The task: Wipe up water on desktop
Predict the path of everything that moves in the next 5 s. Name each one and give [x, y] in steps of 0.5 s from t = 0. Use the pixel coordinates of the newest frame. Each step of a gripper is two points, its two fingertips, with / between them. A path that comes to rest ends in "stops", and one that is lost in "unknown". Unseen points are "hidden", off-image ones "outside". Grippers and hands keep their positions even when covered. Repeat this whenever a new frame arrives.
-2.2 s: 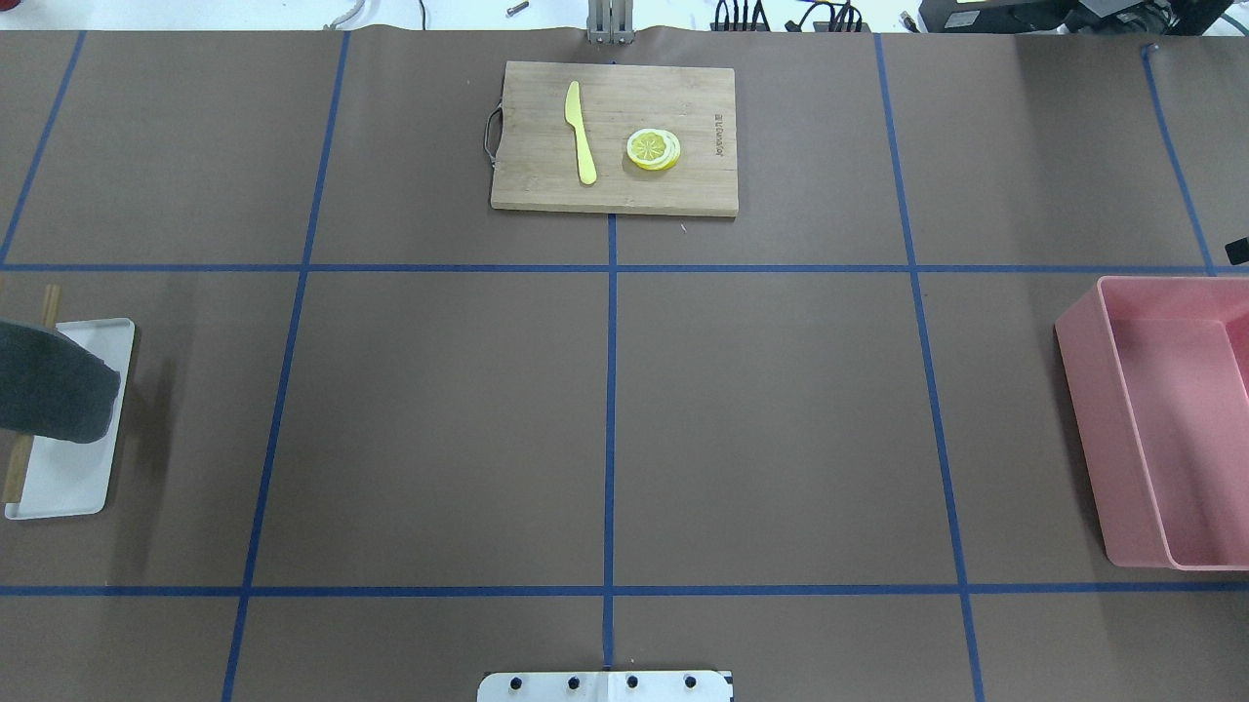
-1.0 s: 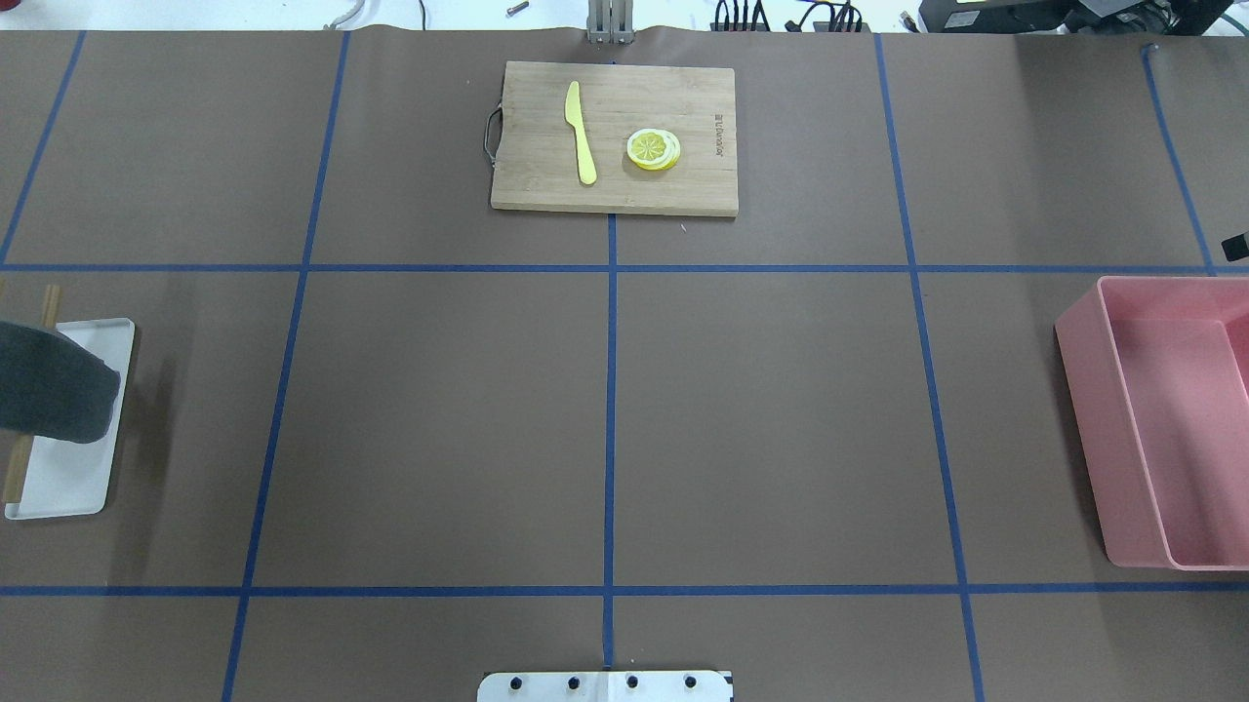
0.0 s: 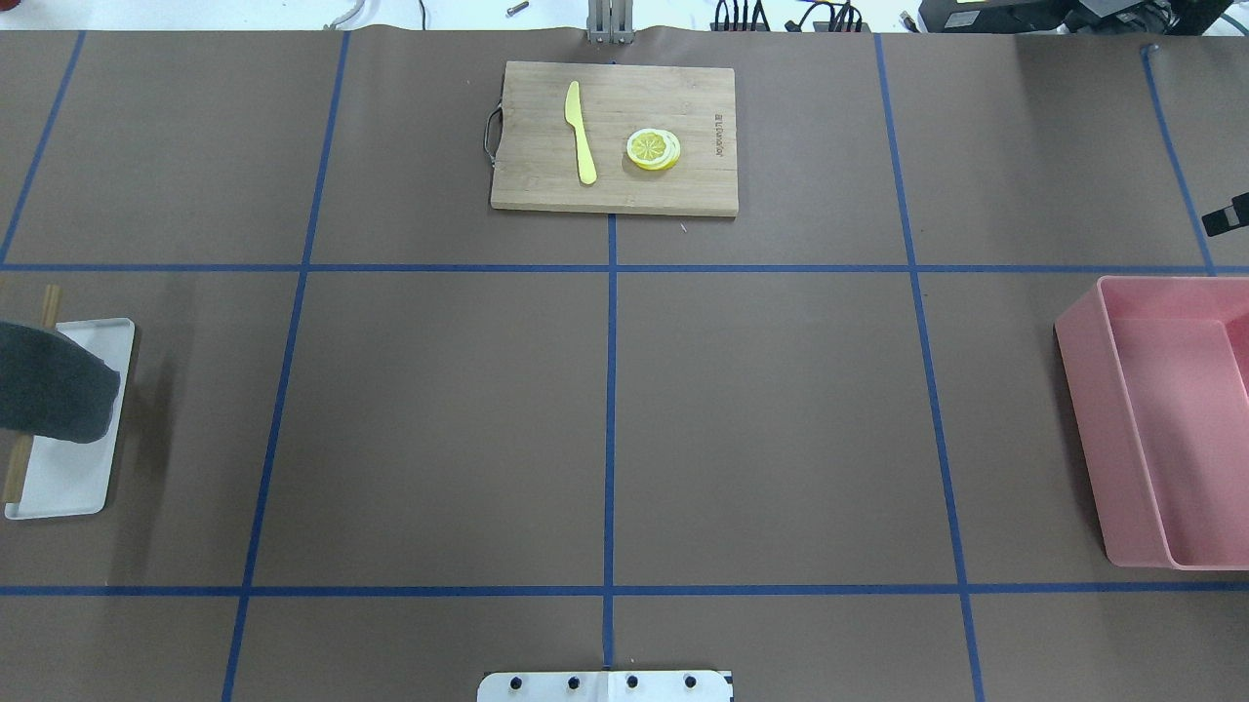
white rack with wooden bars: [57, 409] [57, 409] [57, 409] [57, 409] [57, 409] [57, 409] [57, 409] [65, 405] [74, 402] [80, 402] [84, 402]
robot's left gripper: outside outside outside outside outside outside outside/[9, 346] outside outside/[12, 344] stops
robot's right gripper: [1195, 220]/outside [1181, 216]/[1241, 196] [1173, 224]/[1231, 206] [1151, 226]/[1210, 213] [1150, 228]/[1209, 216] [1149, 231]/[1208, 219] [1144, 237]/[1203, 225] stops

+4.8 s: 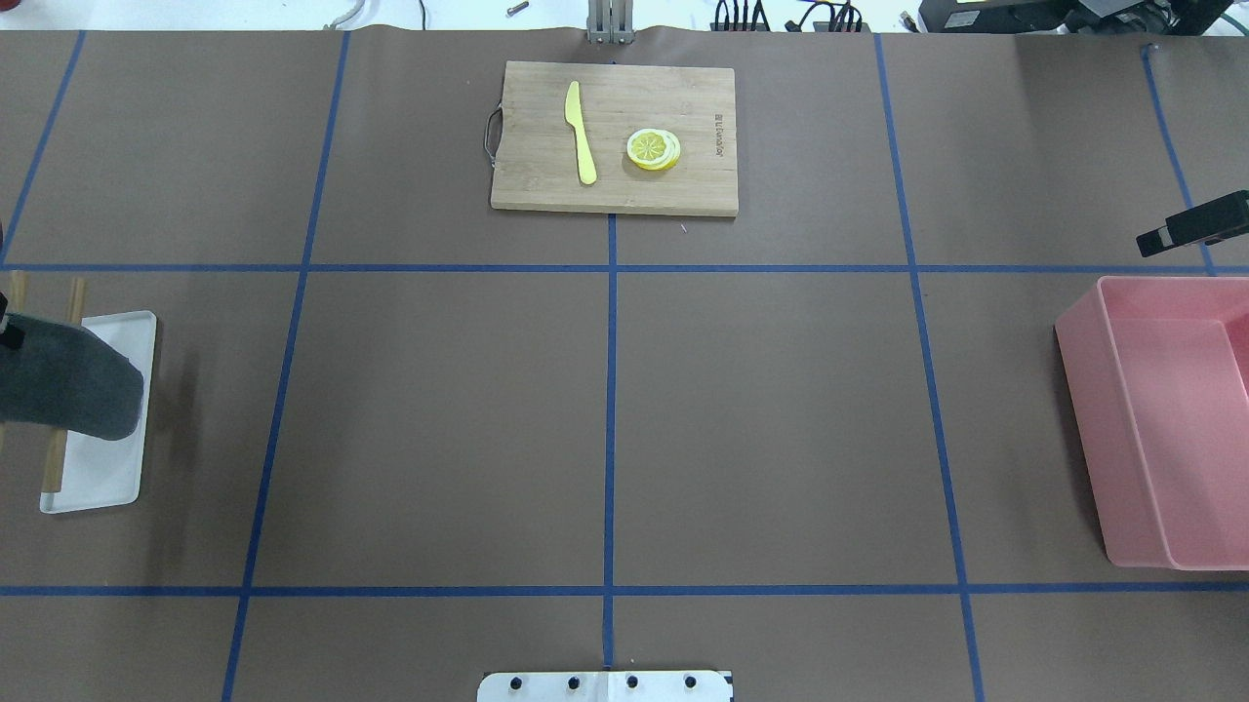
dark gray cloth: [64, 374] [62, 376] [93, 338] [294, 264] [459, 245] [590, 252] [641, 272] [639, 296] [617, 312] [649, 295] [741, 338]
robot's left gripper: outside/[23, 339] [4, 345]/[6, 345] [42, 313]/[43, 313] [252, 200]/[254, 199] [498, 187]/[500, 186] [605, 205]/[606, 204] [631, 222]/[633, 221] [640, 241]/[641, 239] [630, 250]/[635, 245] [533, 222]/[587, 160] [400, 181]/[459, 109]
robot's right gripper: [1143, 245]/[1202, 233] [1143, 245]/[1202, 233] [1135, 239]/[1194, 228] [994, 213]/[1056, 205] [745, 251]/[819, 238] [623, 293]/[705, 272] [611, 302]/[695, 279] [592, 325]/[656, 306] [614, 320]/[618, 319] [668, 319]/[671, 318] [772, 322]/[776, 322]

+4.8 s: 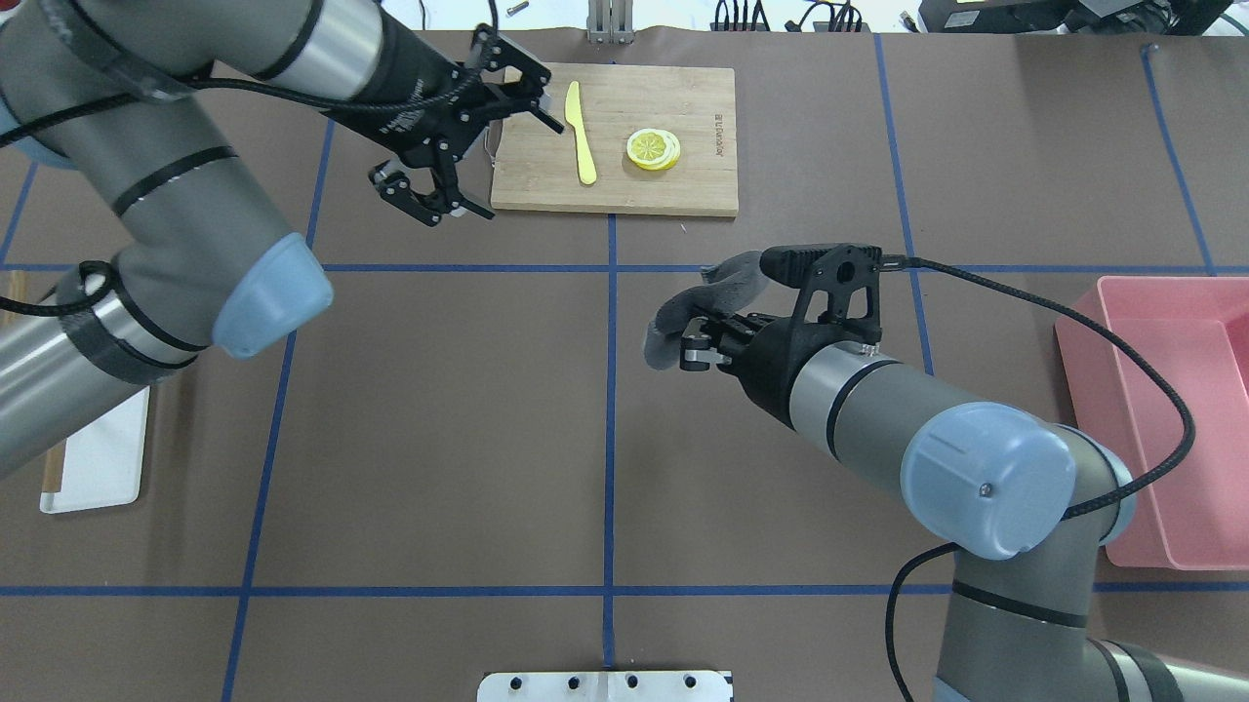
dark gray cloth: [699, 312] [816, 385] [916, 442] [817, 462] [731, 479] [726, 474] [722, 470] [849, 440] [1037, 403] [1188, 388] [1226, 405]
robot's left gripper: [441, 186]/[499, 108] [333, 187]/[395, 129] [293, 176]/[355, 123] [267, 158]/[329, 102] [216, 143]/[277, 86] [115, 137]/[180, 94] [21, 146]/[91, 119] outside/[53, 135] outside/[50, 135] outside/[43, 140] outside/[33, 141]
robot's right gripper: [735, 309]/[739, 309] [866, 381]/[869, 381] [921, 417]/[924, 417] [758, 445]/[762, 446] [768, 426]/[771, 426] [888, 426]/[891, 426] [738, 444]/[741, 445] [832, 438]/[835, 439] [1047, 390]/[1051, 390] [1234, 385]/[1238, 385] outside

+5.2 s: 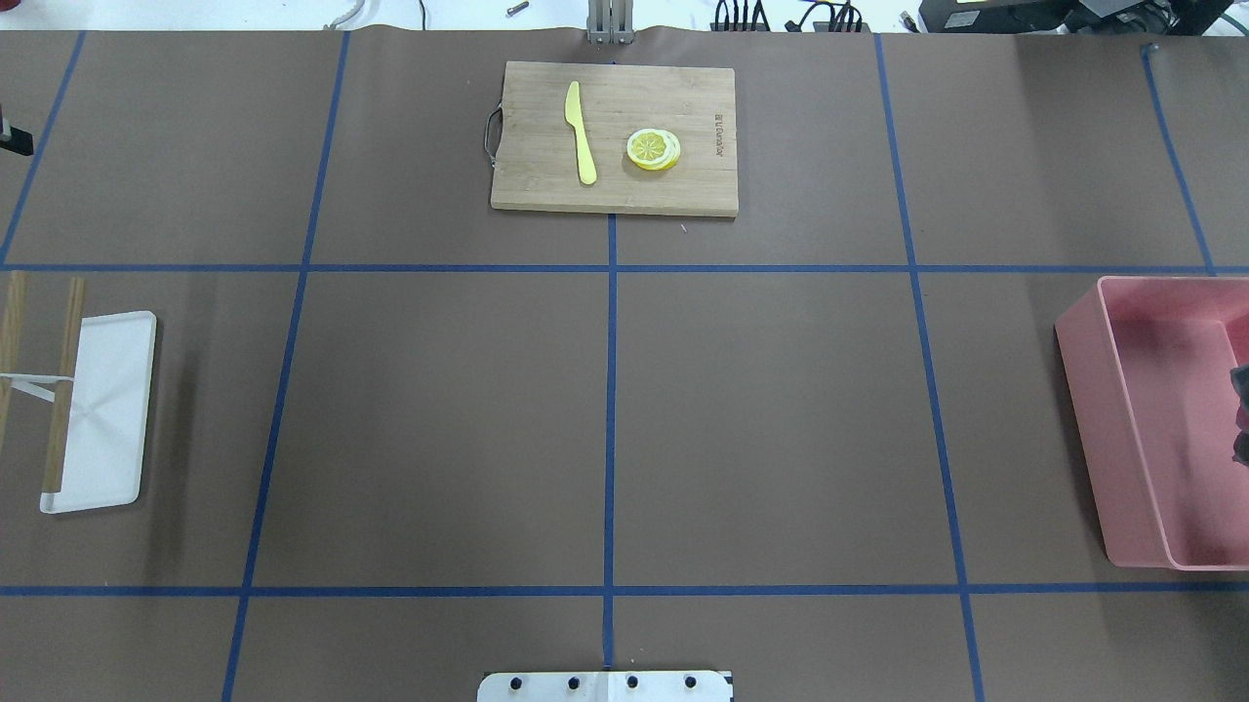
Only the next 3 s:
dark gray cloth: [1243, 413] [1194, 437] stops
robot's left gripper: outside/[16, 153] outside outside outside outside outside outside

